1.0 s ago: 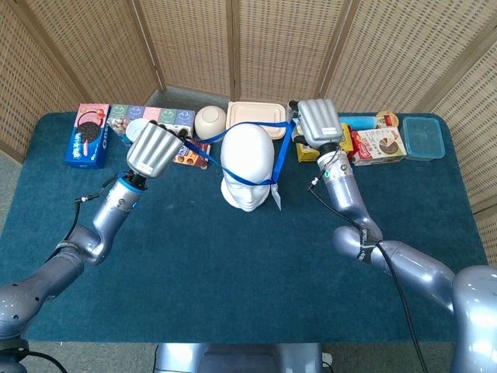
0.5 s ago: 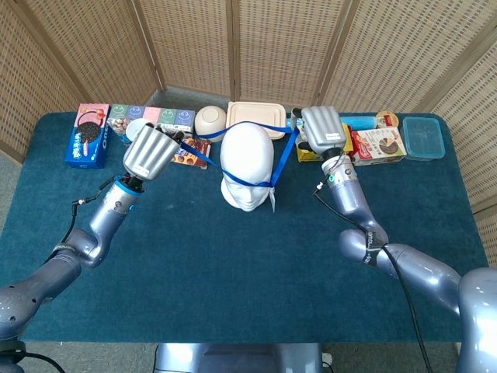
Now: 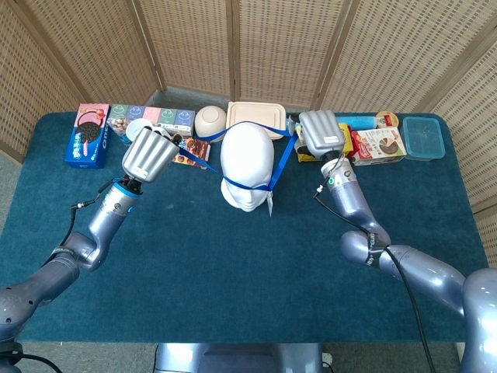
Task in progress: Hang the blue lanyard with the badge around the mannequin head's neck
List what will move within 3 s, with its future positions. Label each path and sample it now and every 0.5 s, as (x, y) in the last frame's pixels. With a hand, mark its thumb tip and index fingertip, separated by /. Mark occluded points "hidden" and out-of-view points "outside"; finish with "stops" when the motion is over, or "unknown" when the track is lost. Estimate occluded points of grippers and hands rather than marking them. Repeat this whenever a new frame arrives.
blue lanyard with badge: (247, 162) (268, 185) (269, 203) stops
left robot hand: (176, 150)/(179, 143) (182, 159)/(180, 141) (186, 167)/(179, 140) (179, 170)/(165, 144) (137, 201)/(118, 175) (87, 248)/(63, 228) (60, 284)/(37, 270)
right robot hand: (297, 136)/(292, 131) (300, 143)/(296, 137) (308, 151)/(304, 134) (321, 152)/(319, 131) (350, 174)/(353, 158) (385, 218)/(391, 210) (414, 251)/(421, 246)

